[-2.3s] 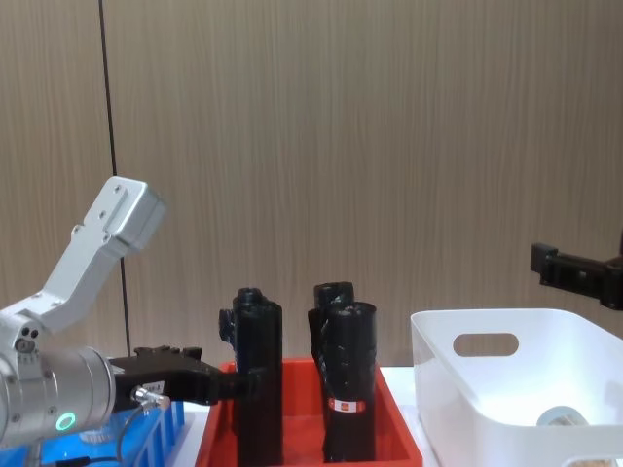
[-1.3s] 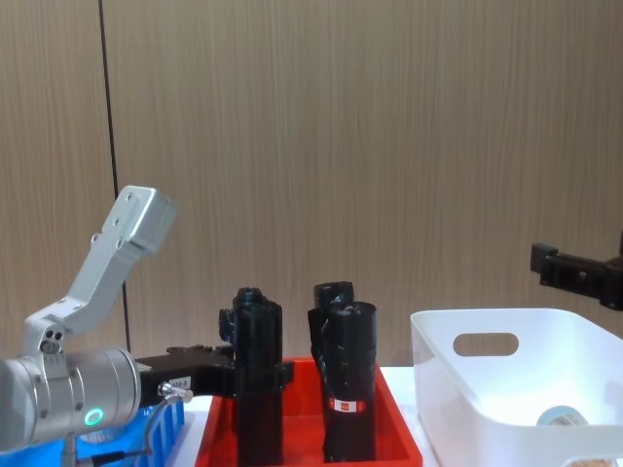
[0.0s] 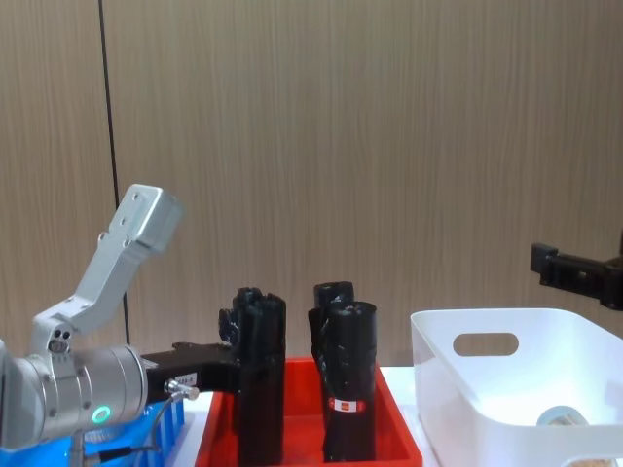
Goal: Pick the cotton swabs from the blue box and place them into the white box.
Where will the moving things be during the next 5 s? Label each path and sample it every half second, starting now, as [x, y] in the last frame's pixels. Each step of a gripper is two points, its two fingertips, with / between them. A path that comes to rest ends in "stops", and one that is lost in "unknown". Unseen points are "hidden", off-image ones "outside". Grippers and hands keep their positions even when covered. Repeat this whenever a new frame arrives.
black garbage bag roll: [262, 381] [273, 333] [285, 284] [296, 235] [335, 226] [371, 242] [371, 261] [360, 258] [354, 253] stops
left gripper: [273, 372]/[255, 358] [283, 320]/[264, 310] [293, 268]/[273, 262] [304, 216]/[282, 214] [341, 203]/[317, 205] [370, 211]/[352, 212] [365, 229]/[358, 227] [353, 224]/[353, 223] [348, 219]/[353, 219] stops
right gripper: [535, 258]/[621, 243] [535, 258]/[621, 243] [535, 258]/[621, 243] [535, 258]/[621, 243] [535, 258]/[621, 243] [535, 258]/[621, 243] [535, 258]/[621, 243] [535, 258]/[621, 243] [528, 261]/[613, 246] [494, 279]/[571, 258] [459, 297]/[529, 271]

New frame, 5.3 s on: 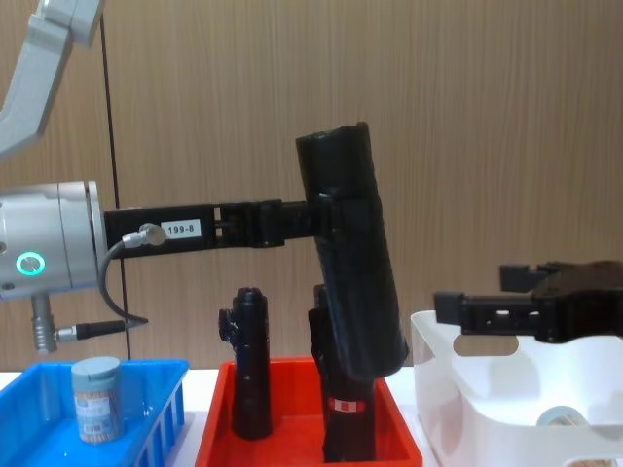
right gripper: [439, 307]/[504, 278] [400, 312]/[461, 282] [378, 310]/[439, 286] [358, 306]/[420, 287] [341, 302]/[403, 286] [327, 298]/[387, 283] [313, 294]/[371, 280] [305, 298]/[354, 284] [308, 295]/[336, 284] [315, 291]/[330, 283] [324, 289]/[338, 281]

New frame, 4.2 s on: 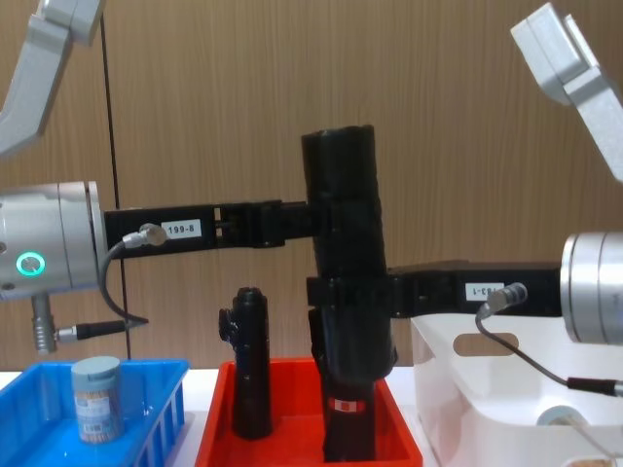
black garbage bag roll: [349, 253] [349, 249] [361, 248] [372, 247] [388, 246] [435, 241] [489, 241] [525, 262] [533, 314] [516, 440] [516, 440]
left gripper: [347, 216]/[352, 217] [347, 216]/[352, 217] [338, 216]/[360, 217] [330, 217]/[368, 216] [323, 217]/[375, 216] stops
right gripper: [311, 292]/[329, 283] [317, 290]/[331, 282] [329, 289]/[342, 281] [340, 287]/[353, 279] [357, 284]/[371, 277] [404, 274]/[420, 269] [460, 272]/[477, 267] [499, 293]/[515, 284] [513, 322]/[535, 308] [500, 336]/[562, 309] [503, 328]/[567, 301]

